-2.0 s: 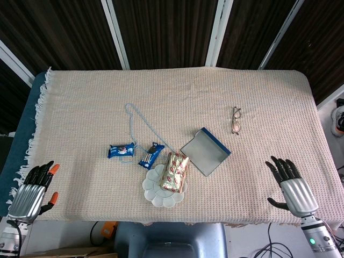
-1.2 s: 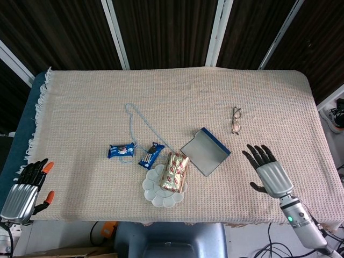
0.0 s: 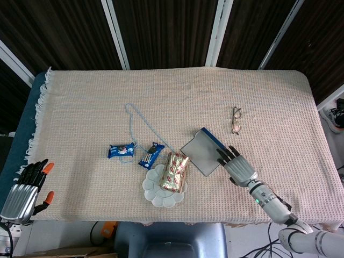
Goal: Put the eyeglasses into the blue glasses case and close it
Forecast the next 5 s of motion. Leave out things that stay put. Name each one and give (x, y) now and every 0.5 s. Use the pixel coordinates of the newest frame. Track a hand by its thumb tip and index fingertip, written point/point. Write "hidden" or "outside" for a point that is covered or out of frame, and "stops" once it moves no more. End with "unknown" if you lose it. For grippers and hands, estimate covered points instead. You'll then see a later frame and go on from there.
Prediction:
blue glasses case: (206, 152) (213, 155) (219, 152) (219, 148) (218, 145) (218, 145) (218, 145) (220, 145) (225, 145) stops
right robot hand: (230, 178)/(218, 159) (242, 175)/(231, 156) (241, 159)/(230, 141) (229, 148)/(219, 131) (211, 142)/(200, 132) (208, 145)/(197, 130) (203, 148)/(193, 134) (205, 153)/(195, 144) (212, 157)/(203, 153) (228, 142)/(217, 128) (233, 126)/(223, 110)

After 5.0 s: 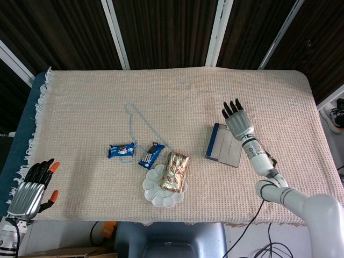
thin-framed eyeglasses: hidden (236, 119) (236, 119) (240, 119) (250, 122) (255, 127) (255, 127) (256, 127) (256, 127) (255, 128) (248, 133)
left robot hand: (57, 190)/(59, 162) (55, 188)/(57, 160) (56, 188)/(58, 160) (57, 188)/(59, 161) (60, 190)/(63, 162) (62, 191)/(65, 163) stops
right robot hand: (233, 126)/(223, 110) (230, 123)/(220, 113) (234, 124)/(226, 116) (241, 127)/(235, 118) (252, 128)/(247, 119) (255, 130)/(248, 121) (254, 130)/(247, 121) (259, 132)/(252, 119) (271, 138)/(264, 122) (267, 146)/(260, 126) (260, 150)/(252, 132)

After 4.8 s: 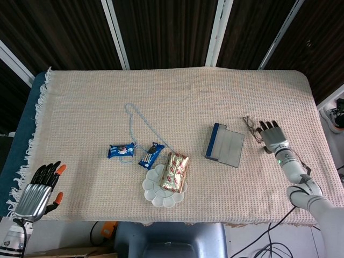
blue glasses case: (225, 145) (219, 147) (215, 148) stops
thin-framed eyeglasses: (253, 130) (242, 138) (237, 142) (236, 143) (236, 143) (238, 144) (243, 148) (243, 148) (242, 148) (241, 148) (228, 148)
right robot hand: (264, 147)/(257, 128) (253, 155)/(244, 137) (251, 158)/(240, 141) (245, 151)/(235, 136) (238, 144)/(228, 134) (239, 145)/(231, 136) (243, 148)/(236, 138) (242, 149)/(234, 139) (243, 149)/(236, 141) (242, 148)/(234, 140) (228, 149)/(220, 140)

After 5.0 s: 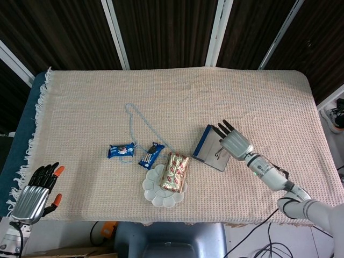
thin-framed eyeglasses: (228, 148) (213, 150) (212, 149) (212, 148) (212, 148) (211, 148) (209, 147) (207, 146) stops
left robot hand: (60, 195)/(63, 167) (60, 195)/(63, 167) (59, 195)/(62, 167) (60, 196)/(64, 168) (60, 195)/(64, 167) (59, 195)/(62, 167) (58, 194)/(61, 166) (57, 194)/(59, 166) (55, 193)/(57, 166) (56, 195)/(58, 167) (57, 195)/(60, 167)
right robot hand: (228, 149)/(220, 140) (214, 150)/(205, 141) (214, 150)/(204, 141) (230, 148)/(218, 131) (220, 144)/(209, 126) (216, 144)/(205, 127) (212, 143)/(200, 127) (205, 141)/(194, 125) (204, 140)/(192, 123) (217, 153)/(206, 137) (228, 164)/(219, 150)

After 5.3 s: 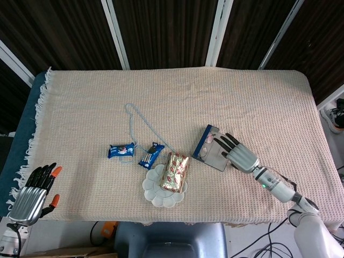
blue glasses case: (214, 148) (214, 148) (213, 148) (212, 147) (209, 145) (205, 142) (204, 141) (208, 142) (216, 151) (220, 159) (216, 158)
thin-framed eyeglasses: (206, 146) (206, 146) (206, 145) (205, 144) (202, 142) (199, 141) (200, 140) (202, 140) (210, 148) (215, 157) (214, 157)
right robot hand: (231, 164)/(221, 153) (229, 162)/(220, 152) (227, 161)/(218, 150) (226, 160)/(217, 148) (223, 157)/(215, 145) (219, 153)/(211, 141) (216, 151)/(207, 140) (218, 154)/(210, 143) (226, 164)/(217, 154) (229, 171)/(221, 162) (222, 166)/(216, 157)

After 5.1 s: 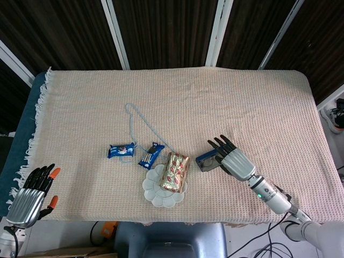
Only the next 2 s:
right robot hand: (220, 166)/(215, 156) (214, 157)/(211, 149) (214, 154)/(206, 142) (217, 152)/(203, 130) (220, 155)/(206, 131)

